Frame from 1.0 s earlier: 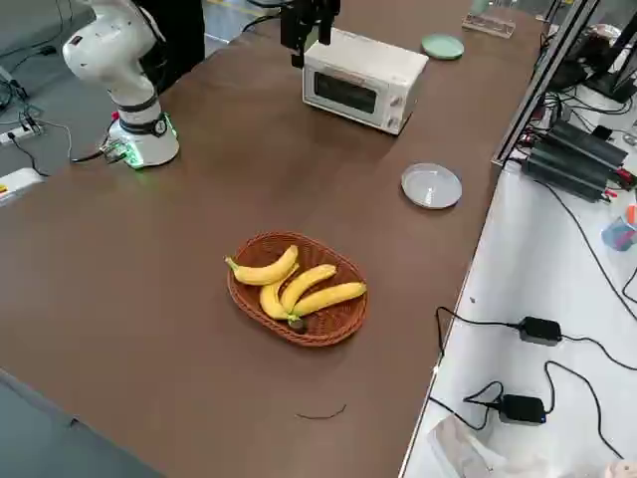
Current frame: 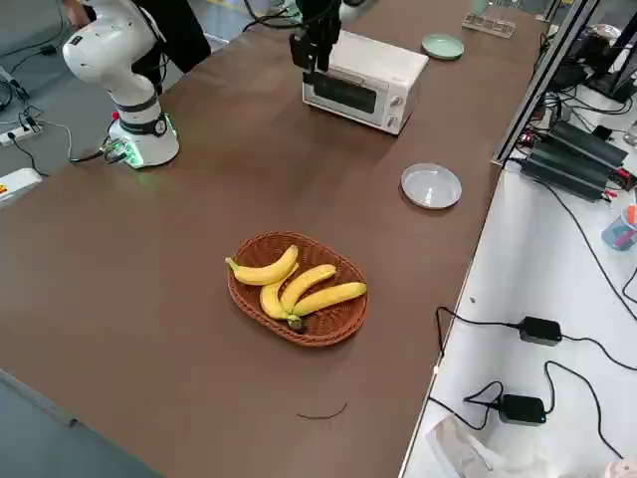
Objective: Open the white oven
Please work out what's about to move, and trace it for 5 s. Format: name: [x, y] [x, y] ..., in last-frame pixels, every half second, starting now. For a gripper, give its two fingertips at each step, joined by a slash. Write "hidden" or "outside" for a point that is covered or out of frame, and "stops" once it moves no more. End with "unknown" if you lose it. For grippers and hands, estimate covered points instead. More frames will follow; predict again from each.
white oven door: [344, 93] [344, 93] [344, 93] [344, 93] [344, 93] [344, 93] [344, 93] [343, 96] [339, 101] [336, 107] [333, 119]
left gripper: [322, 70]/[308, 81] [342, 74]/[333, 90] [351, 73]/[346, 91] [351, 70]/[349, 87] [347, 70]/[345, 86] [346, 72]/[345, 85] [346, 73]/[345, 83] [342, 80]/[341, 89] [336, 91]/[335, 99] [329, 102]/[328, 110] [325, 127]/[323, 138]
right gripper: outside outside outside [401, 9]/[405, 9] [389, 33]/[393, 34] [386, 39]/[390, 40] [383, 45]/[387, 46] stops

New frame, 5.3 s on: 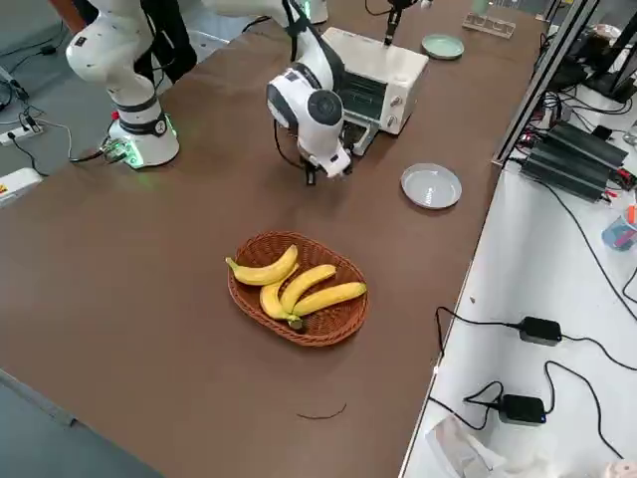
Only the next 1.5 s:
left gripper: [322, 142]/[320, 154] [326, 101]/[313, 117] [329, 61]/[307, 80] [331, 28]/[303, 50]

